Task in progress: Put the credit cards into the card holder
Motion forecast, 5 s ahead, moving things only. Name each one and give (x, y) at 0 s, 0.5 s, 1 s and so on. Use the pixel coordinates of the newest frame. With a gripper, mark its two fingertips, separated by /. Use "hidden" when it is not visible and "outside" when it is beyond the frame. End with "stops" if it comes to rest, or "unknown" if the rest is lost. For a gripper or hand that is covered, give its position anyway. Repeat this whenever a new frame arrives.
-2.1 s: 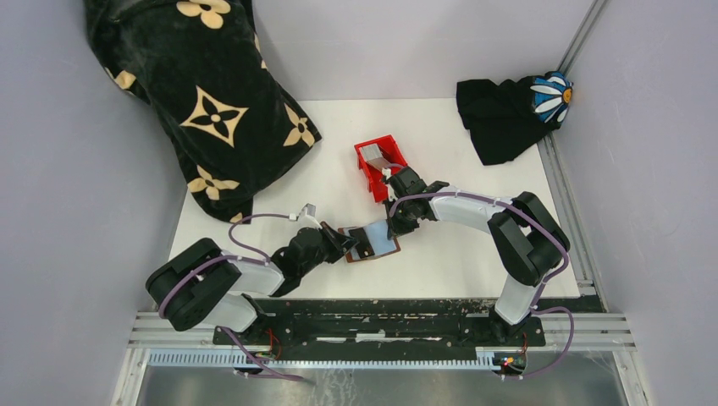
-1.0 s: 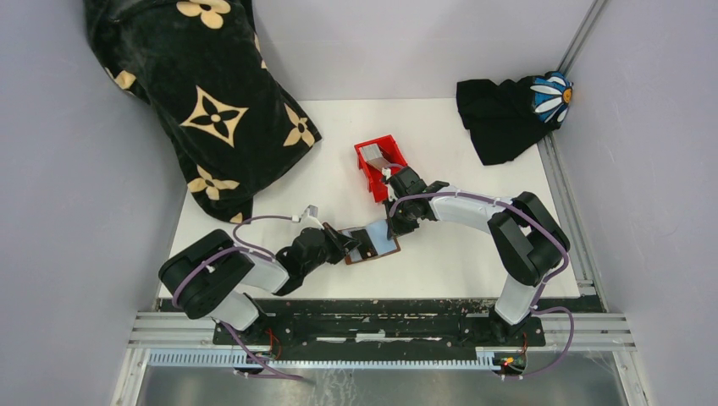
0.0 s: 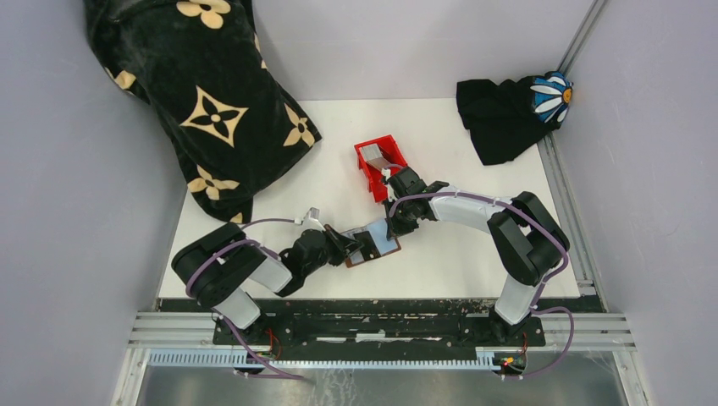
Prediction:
black credit card: (363, 246) (363, 243) (364, 240) (366, 239) (368, 238) (373, 237) (376, 236) (378, 236) stops
robot's left gripper: (362, 243)/(362, 243) (360, 240)/(360, 240) (362, 237)/(362, 237) (363, 236)/(363, 236) (367, 236)/(367, 236) (372, 235)/(372, 235) (373, 234)/(373, 234) (374, 234)/(374, 234) (372, 235)/(377, 231) (372, 235)/(378, 231) (380, 231)/(386, 228)
robot's right gripper: (388, 237)/(388, 237) (388, 237)/(388, 237) (388, 237)/(388, 237) (388, 237)/(388, 237) (388, 237)/(388, 237) (388, 237)/(388, 237) (390, 233)/(393, 232) (397, 228)/(401, 227) stops

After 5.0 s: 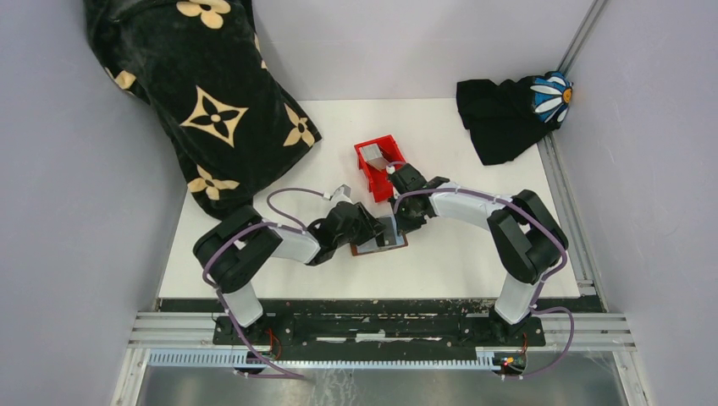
brown leather card holder: (377, 236) (377, 237) (370, 239) (371, 237) (372, 233) (372, 232) (372, 232) (371, 234) (367, 240) (362, 246) (359, 251)
robot's left gripper: (379, 232)/(386, 228) (377, 233)/(384, 230) (369, 236)/(382, 231) (370, 235)/(383, 232) (374, 231)/(386, 229) (374, 232)/(386, 230) (375, 233)/(389, 232) (369, 239)/(385, 238) (364, 243)/(382, 242) (358, 246)/(377, 247) (357, 250)/(371, 250)

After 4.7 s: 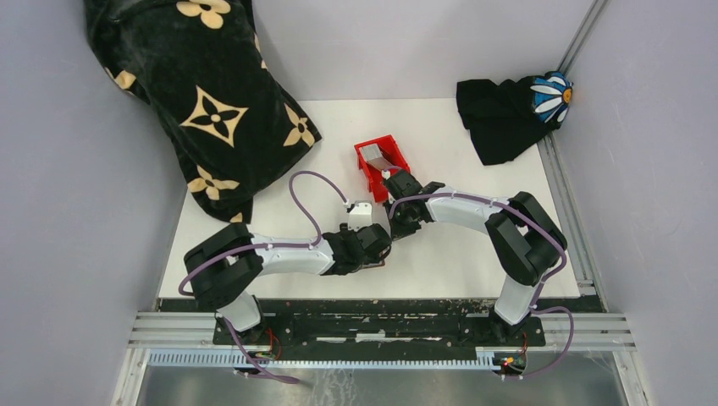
robot's left gripper: (356, 249)/(373, 249) (359, 251)/(374, 251) (360, 251)/(376, 252) (363, 251)/(378, 252) (367, 252)/(382, 252) (368, 253)/(383, 254) (367, 256)/(384, 257) (356, 258)/(375, 260) (334, 243)/(358, 242) (317, 253)/(342, 247) (313, 267)/(334, 260)

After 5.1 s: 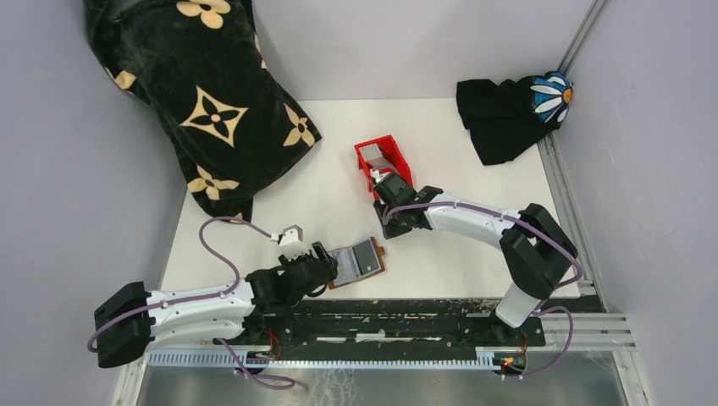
brown leather card holder: (355, 262) (355, 262) (356, 262) (357, 262) (358, 262) (355, 262) (352, 261) (351, 259) (350, 258) (342, 260) (339, 262)
black credit card: (366, 257) (366, 257) (367, 257) (368, 257) (369, 258) (366, 256) (363, 254) (361, 253) (360, 251) (351, 258) (349, 260)
robot's left gripper: (314, 267)/(335, 260) (320, 267)/(340, 260) (324, 266)/(343, 259) (324, 266)/(343, 258) (324, 266)/(343, 258) (325, 266)/(343, 258) (326, 265)/(345, 257) (326, 265)/(345, 257) (323, 262)/(342, 254) (325, 259)/(341, 252) (324, 252)/(341, 246)
robot's right gripper: (385, 234)/(391, 232) (387, 247)/(394, 245) (380, 255)/(388, 253) (383, 256)/(391, 254) (384, 258)/(392, 256) (379, 257)/(387, 253) (375, 249)/(383, 243) (376, 244)/(379, 241) (371, 245)/(371, 245) (357, 254)/(357, 254) (355, 256)/(355, 256)

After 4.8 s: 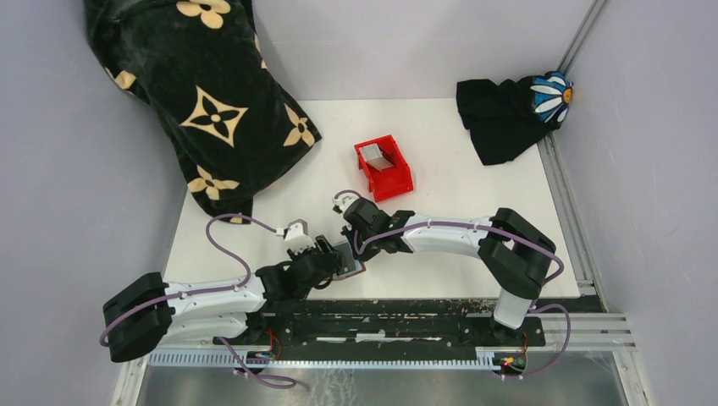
brown leather card holder: (339, 262) (339, 261) (340, 260) (343, 259) (346, 257) (347, 257) (348, 256) (351, 253) (355, 251) (360, 249) (365, 248)
robot's left gripper: (323, 258)/(339, 251) (325, 251)/(339, 247) (327, 248)/(340, 245) (326, 242)/(337, 240) (330, 237)/(337, 236) (330, 236)/(337, 235) (331, 235)/(338, 234) (335, 234)/(341, 233) (335, 236)/(344, 235) (345, 227)/(358, 225) (351, 226)/(364, 224)
robot's right gripper: (354, 256)/(354, 256) (363, 253)/(365, 251) (364, 247)/(371, 243) (364, 254)/(372, 246) (366, 258)/(374, 249) (365, 257)/(373, 248) (363, 253)/(370, 243) (362, 240)/(366, 235) (370, 233)/(374, 231) (374, 236)/(375, 235) (382, 235)/(383, 234)

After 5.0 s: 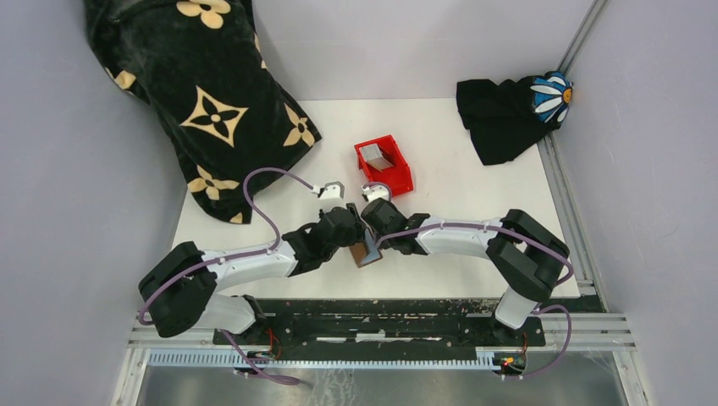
robot's left gripper: (351, 226)/(364, 225) (359, 226)/(372, 225) (361, 233)/(369, 232) (362, 236)/(368, 235) (359, 239)/(366, 239) (368, 236)/(375, 235) (368, 235)/(375, 234) (368, 234)/(375, 233) (368, 234)/(375, 233) (367, 230)/(374, 229) (356, 226)/(365, 224)

